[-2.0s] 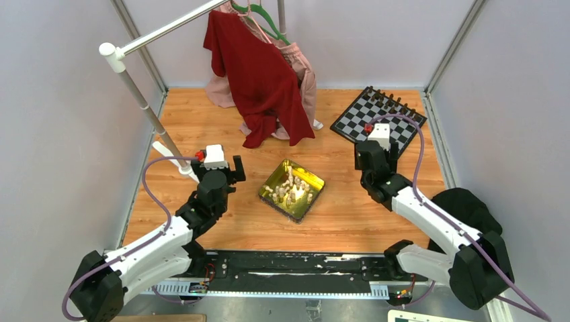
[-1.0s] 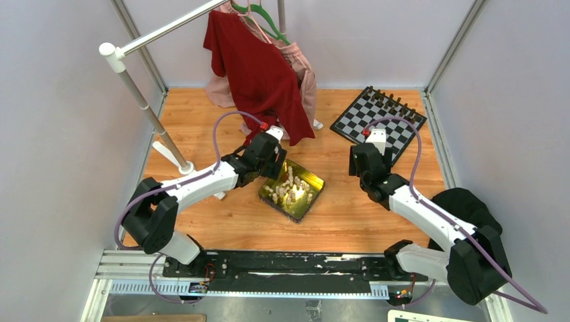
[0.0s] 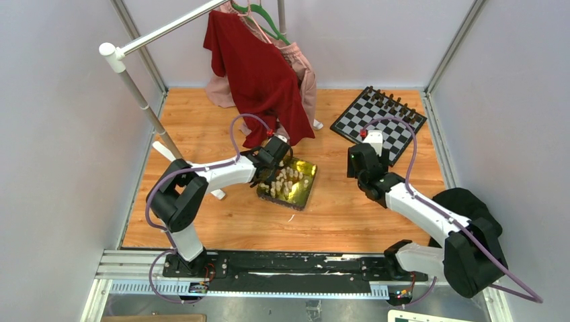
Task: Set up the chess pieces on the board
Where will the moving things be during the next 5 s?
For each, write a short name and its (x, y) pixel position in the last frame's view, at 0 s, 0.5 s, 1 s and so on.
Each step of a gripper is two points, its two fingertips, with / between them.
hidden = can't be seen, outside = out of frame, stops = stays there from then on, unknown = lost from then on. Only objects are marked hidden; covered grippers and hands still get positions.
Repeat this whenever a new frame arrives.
gold metal tin: (288, 183) (255, 169) (243, 163) (239, 158) stops
chessboard with dark pieces: (379, 124) (379, 124) (379, 124) (379, 124) (379, 124) (379, 124) (379, 124) (380, 122) (382, 126) (380, 133) (369, 148)
left gripper: (265, 180)/(272, 182) (231, 179)/(237, 180) (219, 177)/(225, 175) (215, 174)/(221, 171) (215, 171)/(223, 167) (216, 169)/(230, 162) (217, 166)/(231, 159) stops
right gripper: (351, 150)/(386, 149) (348, 151)/(383, 149) (340, 143)/(375, 141) (332, 135)/(364, 133) (331, 132)/(357, 133) (331, 130)/(355, 133) (331, 130)/(349, 131) (333, 129)/(343, 127) (333, 131)/(342, 129) (329, 136)/(338, 133) (315, 149)/(323, 145)

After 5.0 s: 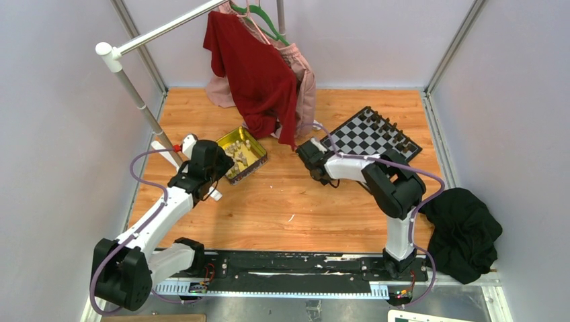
chessboard with dark pieces: (369, 149) (344, 168) (317, 183) stops
left gripper: (219, 164)/(233, 162) (216, 162)/(230, 164) (214, 160)/(228, 165) (214, 160)/(228, 165) (212, 148)/(228, 161) (207, 147)/(225, 163) (203, 146)/(222, 165) stops
right gripper: (314, 149)/(322, 146) (291, 179)/(298, 174) (271, 206)/(280, 201) (267, 200)/(286, 209) (248, 185)/(283, 195) (245, 174)/(272, 182) (242, 163)/(261, 169) (239, 153)/(252, 159) (239, 154)/(249, 160) (241, 155)/(249, 160) (244, 155)/(252, 160)

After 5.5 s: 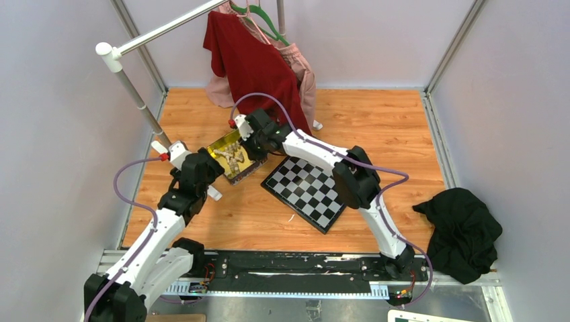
gold metal tin: (239, 155) (239, 155) (239, 155) (239, 155) (240, 155) (243, 160) (245, 167) stops
left gripper: (203, 149)/(224, 170) (207, 153)/(224, 166) (211, 158)/(224, 162) (215, 163)/(224, 158) (216, 163)/(224, 158) (218, 167)/(225, 162) (219, 174)/(226, 169) (219, 177)/(227, 172) (219, 177)/(230, 172) (219, 175)/(232, 171) (218, 168)/(231, 169)
right gripper: (248, 156)/(255, 160) (268, 170)/(275, 174) (288, 185)/(294, 187) (308, 199)/(314, 201) (317, 210)/(323, 211) (319, 215)/(325, 216) (319, 215)/(325, 216) (318, 215)/(324, 216) (318, 217)/(325, 218) (318, 218)/(327, 219) (310, 213)/(322, 214)

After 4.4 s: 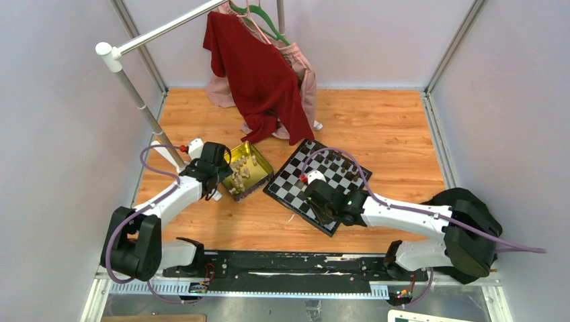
left gripper: (219, 176)/(232, 171) (219, 170)/(232, 169) (210, 153)/(227, 166) (200, 145)/(222, 167) (192, 153)/(218, 172) (190, 155)/(216, 173) stops
right gripper: (318, 218)/(327, 219) (316, 216)/(328, 217) (273, 190)/(285, 195) (245, 173)/(257, 179) (241, 169)/(252, 175) (241, 166)/(250, 172) (242, 166)/(250, 170) (244, 165)/(250, 169) (245, 163)/(251, 167) (252, 166)/(259, 169) (271, 177)/(278, 180)

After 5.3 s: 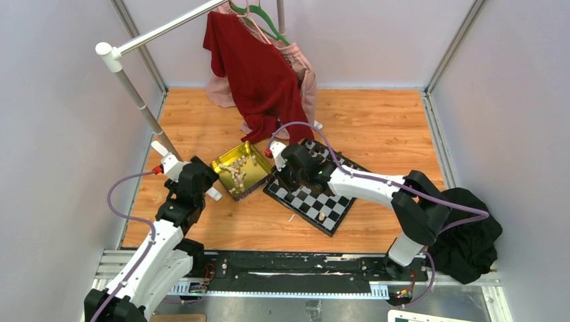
right gripper: (284, 185)/(290, 188) (281, 187)/(288, 189) (280, 188)/(286, 191) (279, 189)/(286, 192) (275, 186)/(284, 193) (260, 174)/(270, 181) (248, 167)/(259, 174) (246, 167)/(257, 174) (248, 166)/(257, 172) (248, 164)/(257, 169) (249, 162)/(257, 167)

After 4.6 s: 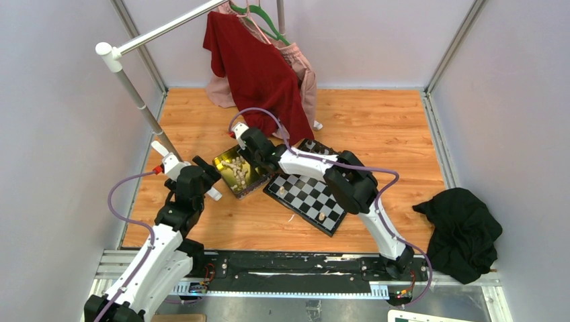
right gripper: (248, 163)/(257, 168) (250, 162)/(257, 167) (251, 161)/(258, 165) (256, 162)/(262, 165) (265, 162)/(271, 165) (271, 175)/(277, 178) (274, 184)/(280, 188) stops

